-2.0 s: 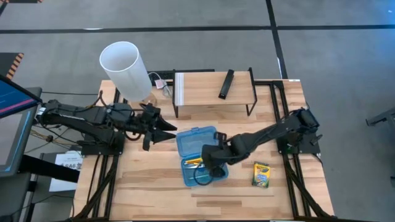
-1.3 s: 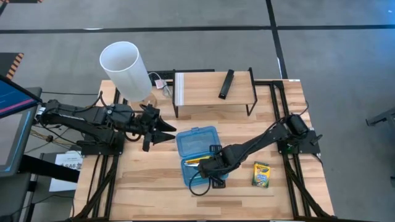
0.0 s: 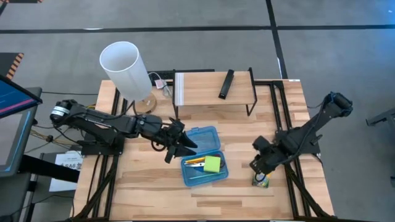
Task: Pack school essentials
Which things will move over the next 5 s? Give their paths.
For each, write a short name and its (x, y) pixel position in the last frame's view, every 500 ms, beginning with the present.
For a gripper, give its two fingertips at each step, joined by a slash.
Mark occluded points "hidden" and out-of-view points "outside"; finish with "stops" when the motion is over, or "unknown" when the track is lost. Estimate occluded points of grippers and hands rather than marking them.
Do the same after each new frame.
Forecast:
green sticky note pad: (212, 164) (212, 164) (212, 164) (212, 164) (212, 164) (212, 164) (212, 164) (212, 164) (212, 165) (210, 149) (210, 148)
yellow crayon box: (261, 175) (261, 175) (258, 173) (255, 170) (252, 165) (249, 160) stops
blue plastic pencil case: (202, 157) (202, 157) (202, 157) (202, 157) (202, 157) (202, 157) (202, 157) (202, 157) (202, 157) (200, 142) (200, 142)
red-handled scissors: (207, 165) (207, 165) (207, 165) (207, 165) (207, 165) (207, 165) (207, 165) (207, 165) (207, 165) (205, 149) (205, 148)
robot's left gripper: (197, 148)/(196, 154) (198, 148)/(197, 154) (197, 149)/(196, 155) (201, 149)/(201, 155) (202, 147)/(203, 153) (204, 148)/(206, 154) (205, 147)/(205, 153) (191, 138)/(192, 146) (184, 138)/(184, 145) (183, 136)/(183, 142) (184, 134)/(184, 139)
robot's right gripper: (256, 160)/(261, 156) (269, 173)/(272, 171) (264, 187)/(265, 186) (263, 179)/(264, 179) (262, 175)/(263, 175) (250, 169)/(250, 169) (232, 159)/(232, 159) (210, 155)/(210, 155) (204, 158)/(204, 158) (201, 143)/(201, 143) (211, 131)/(211, 131)

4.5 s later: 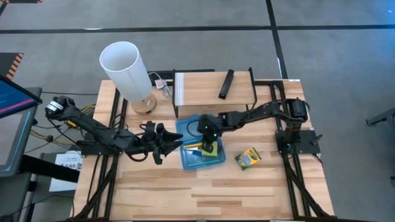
yellow crayon box: (248, 158) (248, 158) (248, 158) (248, 158) (245, 163) (241, 169) (237, 175) (237, 175) (234, 176) (224, 177) (218, 178)
robot's left gripper: (183, 136)/(183, 142) (184, 134)/(184, 139) (185, 133)/(186, 139) (186, 134)/(186, 140) (186, 136)/(186, 142) (191, 151)/(192, 157) (207, 161)/(208, 167) (207, 156)/(209, 163) (204, 157)/(205, 164) (202, 165)/(203, 171) (195, 167)/(197, 174)
robot's right gripper: (201, 143)/(201, 143) (211, 131)/(211, 131) (239, 138)/(240, 138) (259, 148)/(259, 148) (256, 149)/(256, 149) (245, 157)/(245, 157) (232, 165)/(232, 165) (238, 161)/(239, 161) (247, 173)/(247, 173) (232, 180)/(232, 180) (233, 173)/(233, 173)

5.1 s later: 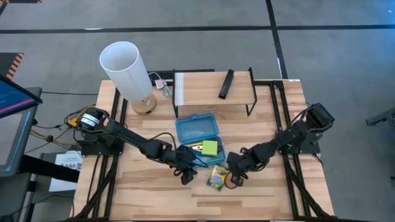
yellow crayon box: (218, 178) (217, 178) (216, 179) (214, 181) (209, 186) stops
robot's left gripper: (195, 167)/(197, 173) (192, 169)/(194, 175) (190, 172)/(192, 179) (190, 172)/(192, 178) (191, 173)/(193, 179) (190, 174)/(192, 181) (192, 171)/(192, 179) (197, 177)/(195, 185) (198, 180)/(195, 186) (197, 183)/(195, 187) (202, 182)/(201, 186)
robot's right gripper: (233, 171)/(233, 171) (223, 169)/(223, 168) (217, 174)/(217, 174) (223, 170)/(223, 170) (214, 181)/(214, 181) (219, 177)/(219, 177) (219, 191)/(219, 190) (214, 195)/(214, 195) (214, 192)/(214, 192) stops

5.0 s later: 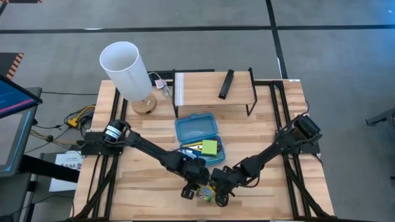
yellow crayon box: (208, 189) (207, 179) (206, 168) (205, 156) (204, 146) (203, 147) stops
robot's left gripper: (202, 182)/(201, 186) (202, 174)/(201, 179) (200, 165)/(199, 170) (198, 154)/(198, 159) (197, 147)/(198, 152) (193, 146)/(194, 151) (196, 139)/(196, 144) (194, 130)/(195, 134) (185, 125)/(185, 128) stops
robot's right gripper: (213, 190)/(213, 190) (213, 178)/(213, 178) (212, 169)/(212, 169) (211, 156)/(211, 155) (209, 144)/(209, 144) (212, 143)/(212, 143) (208, 133)/(208, 133) (203, 131)/(203, 131) (199, 128)/(199, 128) (201, 139)/(201, 139) (203, 136)/(203, 135)

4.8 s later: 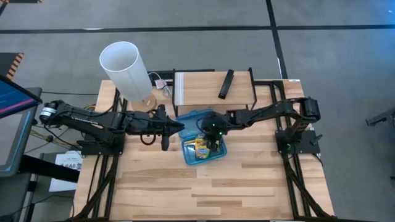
robot's left gripper: (184, 126)/(184, 128) (186, 122)/(186, 124) (186, 123)/(186, 125) (186, 126)/(186, 128) (185, 130)/(185, 131) (185, 128)/(185, 130) (185, 128)/(185, 129) (186, 131)/(186, 132) (181, 130)/(181, 132) (179, 126)/(178, 128) (177, 123)/(177, 125)
robot's right gripper: (203, 141)/(203, 141) (203, 137)/(203, 137) (205, 142)/(205, 142) (204, 123)/(204, 123) (206, 120)/(206, 120) (205, 121)/(206, 119) (205, 120)/(206, 119) (205, 120)/(206, 119) (205, 120)/(206, 119) (207, 124)/(208, 123) (209, 122)/(210, 120)

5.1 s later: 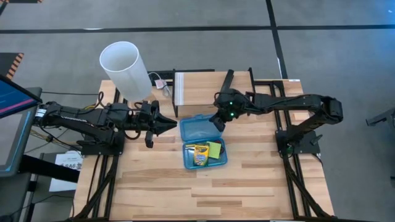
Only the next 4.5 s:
robot's left gripper: (177, 123)/(177, 125) (177, 123)/(177, 125) (177, 124)/(177, 126) (173, 133)/(173, 136) (168, 131)/(169, 134) (168, 133)/(169, 135) (166, 131)/(168, 133) (167, 130)/(169, 132) (169, 133)/(170, 134) (166, 133)/(168, 134)
robot's right gripper: (209, 121)/(210, 120) (210, 120)/(210, 119) (211, 121)/(212, 120) (218, 118)/(219, 117) (225, 123)/(226, 122) (228, 123)/(228, 122) (228, 120)/(229, 120) (227, 123)/(228, 122) (227, 122)/(228, 121) (226, 125)/(227, 124)

